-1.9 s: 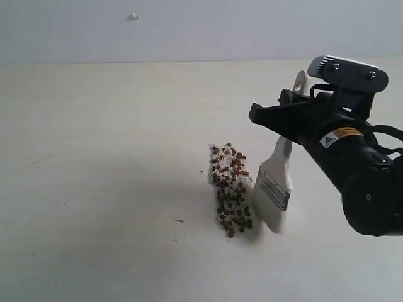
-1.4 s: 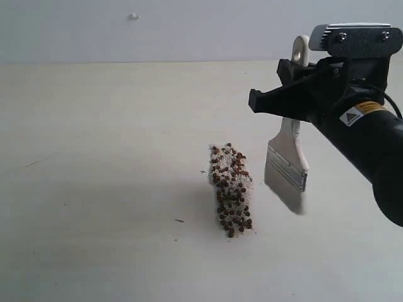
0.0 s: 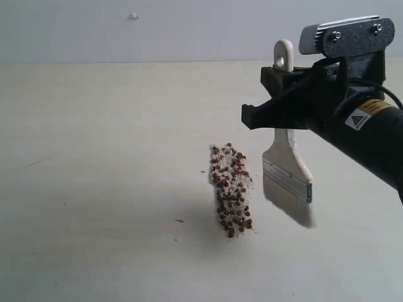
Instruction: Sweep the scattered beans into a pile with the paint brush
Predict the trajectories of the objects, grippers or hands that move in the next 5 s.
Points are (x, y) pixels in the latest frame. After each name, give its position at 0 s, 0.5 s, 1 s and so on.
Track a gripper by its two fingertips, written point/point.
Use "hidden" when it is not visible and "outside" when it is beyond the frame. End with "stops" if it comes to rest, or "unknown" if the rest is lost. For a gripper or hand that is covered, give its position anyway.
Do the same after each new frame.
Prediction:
paint brush: (287, 150) (278, 147) (269, 144) (265, 154) (279, 201) (265, 204) (251, 198) (235, 169) (228, 154) (227, 152) (237, 144)
brown beans mixed with white grains: (230, 188) (230, 188) (230, 188) (230, 188) (230, 188) (230, 188) (230, 187) (229, 181) (227, 176) stops
robot's right gripper: (260, 75)/(267, 73) (286, 7)/(295, 4) (229, 38)/(237, 31) (226, 99)/(229, 89) (223, 159)/(224, 150) (208, 150)/(210, 144) (199, 150)/(201, 145) (186, 116)/(188, 112) (182, 106)/(184, 103) (181, 103)/(183, 99) (182, 91)/(184, 87)

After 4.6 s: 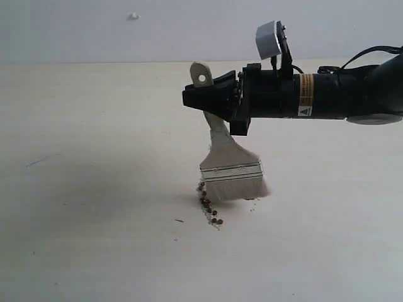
paint brush: (227, 148) (240, 143) (249, 160) (246, 180) (227, 185) (216, 163) (204, 149) (183, 147) (175, 151) (194, 145) (211, 132)
robot's right gripper: (181, 98)/(182, 95) (183, 91)/(185, 88) (206, 104)/(209, 100) (203, 125)/(206, 121) (169, 137)/(171, 134) (176, 100)/(179, 97) (173, 79)/(177, 76) (174, 50)/(180, 50) (165, 85)/(171, 84) (211, 84)/(218, 83) (210, 55)/(217, 55)

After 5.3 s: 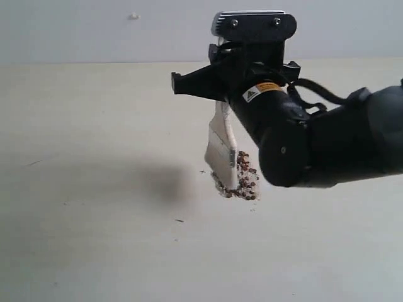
paint brush: (222, 125) (239, 95) (257, 66) (250, 83) (244, 69) (243, 83) (234, 96) (233, 102) (236, 108) (239, 112) (239, 111)
robot's right gripper: (211, 51)/(218, 51) (223, 11)/(228, 9) (226, 9)/(229, 6) (213, 42)/(215, 39) (213, 8)/(215, 6) (210, 38)/(212, 36) (197, 49)/(199, 47) (195, 46)/(196, 44) (195, 64)/(196, 62) stops

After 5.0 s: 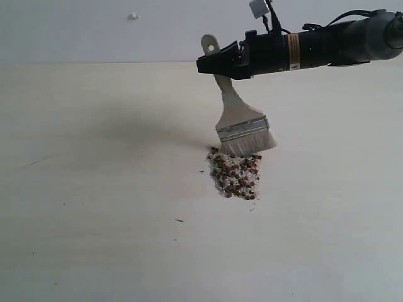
paint brush: (239, 111) (236, 93) (229, 84) (234, 77) (239, 70) (252, 74) (239, 95) (229, 111) (232, 109) (237, 109) (244, 108)
robot's right gripper: (196, 67)/(197, 65) (197, 44)/(198, 42) (187, 37)/(188, 35) (187, 36)/(188, 34) (190, 42)/(191, 40) (217, 25)/(218, 24) (187, 50)/(189, 49) (188, 71)/(189, 69) (188, 58)/(189, 57) (191, 59)/(192, 57) (193, 50)/(194, 49)

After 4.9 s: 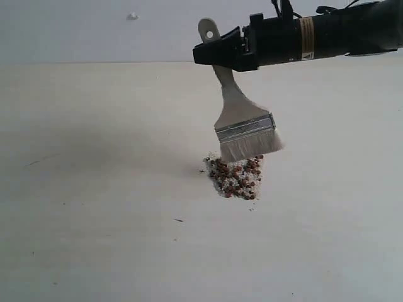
paint brush: (241, 108) (254, 108) (276, 132) (304, 159) (315, 148) (320, 124) (290, 126) (280, 133) (280, 131) (281, 117) (281, 113)
robot's right gripper: (192, 55)/(194, 53) (204, 48)/(206, 46) (247, 62)/(251, 59) (290, 87)/(295, 85) (316, 73)/(322, 73) (323, 54)/(328, 54) (279, 66)/(284, 65) (263, 73)/(268, 72) (264, 70)/(269, 69) (268, 55)/(273, 54) (268, 51)/(272, 49)

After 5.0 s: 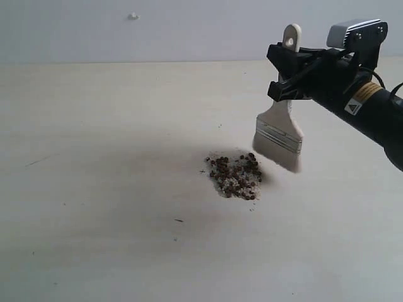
paint brush: (281, 113) (267, 84) (270, 94) (267, 106) (269, 108) (272, 106) (277, 139) (265, 159) (244, 142) (214, 122) (207, 126)
robot's right gripper: (268, 51)/(272, 49) (260, 24)/(265, 22) (248, 35)/(251, 33) (242, 53)/(245, 51) (237, 60)/(239, 58) (250, 22)/(252, 20) (270, 52)/(273, 51) (233, 92)/(236, 89) (235, 66)/(240, 66) (220, 33)/(227, 33) (206, 62)/(213, 63)

